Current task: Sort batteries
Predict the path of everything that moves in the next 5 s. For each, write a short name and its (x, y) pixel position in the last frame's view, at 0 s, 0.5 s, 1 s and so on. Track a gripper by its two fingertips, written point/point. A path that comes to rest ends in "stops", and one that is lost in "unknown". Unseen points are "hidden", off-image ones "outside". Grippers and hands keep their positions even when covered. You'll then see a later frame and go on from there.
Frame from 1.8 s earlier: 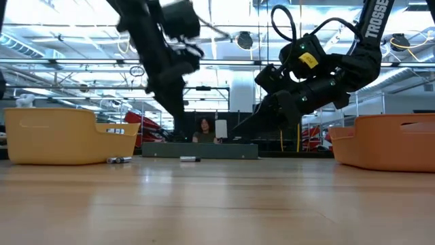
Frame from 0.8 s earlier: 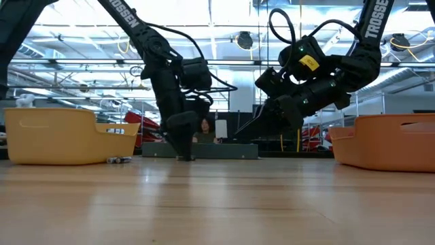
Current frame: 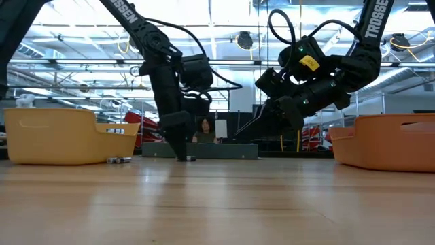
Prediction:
silver and black battery: (186, 159) (179, 149) (111, 113) hidden hidden hidden hidden hidden hidden hidden hidden
silver and black battery: (114, 160) (114, 160) (114, 160) (114, 160) (114, 160) (114, 160) (109, 160) (104, 161) stops
yellow plastic bin: (71, 136) (71, 136) (71, 136) (71, 136) (71, 136) (71, 136) (67, 136) stops
robot's left gripper: (182, 165)/(183, 167) (180, 151)/(180, 151) (115, 118)/(115, 117) (79, 127)/(78, 129) (119, 117)/(117, 120) (153, 135)/(151, 135) (120, 157)/(115, 159) (121, 156)/(107, 159) (133, 160)/(117, 164) (130, 159)/(113, 163) (128, 158)/(116, 161)

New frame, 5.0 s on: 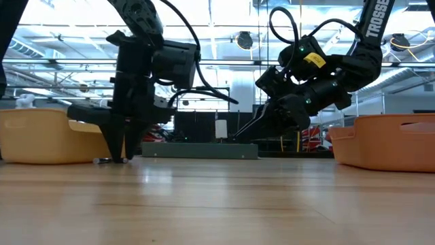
silver and black battery: (122, 161) (132, 160) (163, 159) (193, 158) (215, 158) (224, 157) stops
silver and black battery: (102, 161) (105, 161) (109, 161) (112, 161) (116, 161) stops
robot's left gripper: (128, 158)/(116, 161) (131, 162)/(128, 162) (146, 135)/(146, 135) (170, 128)/(170, 129) (165, 116)/(165, 117) (165, 103)/(165, 104) (164, 103)/(163, 103) (170, 102)/(170, 103) (184, 109)/(184, 110) (178, 120)/(178, 121) (183, 117)/(183, 118)
robot's right gripper: (237, 136)/(234, 136) (237, 136)/(234, 136) (237, 136)/(234, 136) (224, 145)/(226, 144) (217, 153)/(219, 153) (218, 156)/(221, 156) (220, 163)/(222, 160) (216, 147)/(214, 141) (226, 151)/(223, 147) (225, 155)/(223, 152) (223, 144)/(220, 141)

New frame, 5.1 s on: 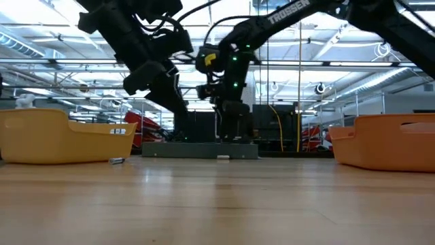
silver and black battery: (224, 157) (224, 157) (224, 157) (220, 158) (216, 158) (213, 159) (206, 159) (200, 159) (195, 159) (198, 159) (199, 159)
robot's left gripper: (187, 115)/(187, 116) (191, 119)/(190, 120) (190, 121)/(189, 122) (185, 124)/(184, 125) (180, 126)/(179, 127) (166, 137)/(165, 138) (170, 129)/(170, 130) (181, 131)/(179, 139) (199, 123)/(197, 126) (203, 142)/(200, 145) (204, 159)/(201, 162)
robot's right gripper: (220, 140)/(218, 137) (218, 152)/(215, 150) (223, 157)/(221, 155) (230, 158)/(228, 157) (221, 138)/(220, 138) (212, 143)/(212, 142) (210, 139)/(211, 138) (218, 137)/(220, 137) (228, 139)/(231, 138) (229, 136)/(232, 135) (233, 138)/(236, 137)

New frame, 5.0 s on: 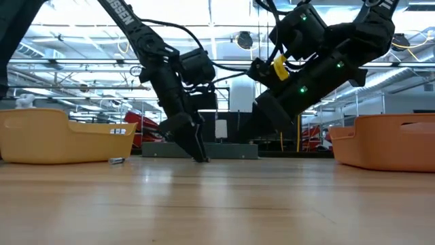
silver and black battery: (199, 159) (199, 160) (187, 141) (129, 132) (106, 130) (94, 129) hidden hidden hidden hidden hidden
robot's left gripper: (204, 159)/(201, 162) (197, 165)/(197, 165) (191, 141)/(190, 141) (134, 133)/(133, 132) (106, 122)/(106, 122) (95, 134)/(95, 134) (99, 133)/(99, 133) (126, 120)/(122, 120) (113, 149)/(108, 149) (112, 163)/(107, 165) (135, 151)/(126, 154)

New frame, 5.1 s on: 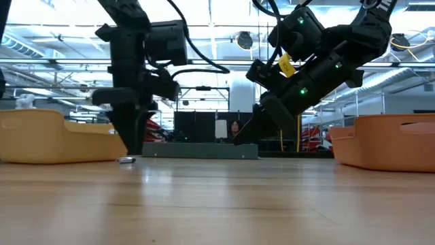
silver and black battery: (126, 160) (125, 160) (123, 160) (120, 154) (111, 125) hidden hidden hidden hidden hidden hidden
yellow plastic bin: (65, 136) (65, 136) (65, 136) (65, 136) (65, 136) (65, 136) (66, 136) (68, 136) (71, 136) (73, 136) (76, 136)
robot's left gripper: (139, 149)/(132, 152) (134, 150)/(136, 151) (126, 167)/(123, 170) (124, 169)/(123, 170) (128, 137)/(127, 137) (92, 111)/(92, 111) (103, 110)/(109, 109) (59, 145)/(60, 147) (94, 156)/(94, 152) (113, 135)/(115, 133) (111, 131)/(110, 130)
robot's right gripper: (233, 141)/(235, 139) (233, 141)/(235, 139) (233, 142)/(234, 139) (233, 142)/(234, 139) (233, 141)/(235, 138) (234, 140)/(235, 137) (234, 122)/(236, 121) (247, 112)/(248, 111) (255, 105)/(255, 105) (335, 127)/(336, 127) (368, 135)/(368, 134)

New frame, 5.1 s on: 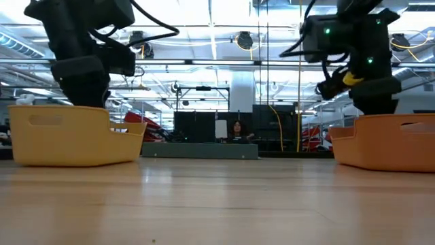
orange plastic bin: (394, 143) (385, 142) (377, 142) stops
robot's left gripper: (107, 132)/(106, 132) (98, 123)/(95, 124) (96, 118)/(92, 116) (112, 63)/(108, 57) (123, 35)/(116, 22) (113, 29)/(105, 14) (113, 25)/(104, 11) (114, 38)/(109, 31) (115, 50)/(113, 46) (115, 53)/(113, 49) (115, 55)/(113, 50)
robot's right gripper: (378, 143)/(377, 142) (349, 154)/(347, 155) (335, 121)/(330, 123) (293, 71)/(291, 74) (287, 49)/(287, 50) (307, 42)/(307, 42) (318, 42)/(318, 42) (328, 47)/(328, 47) (333, 60)/(333, 60) (331, 73)/(331, 73) (332, 71)/(332, 71)

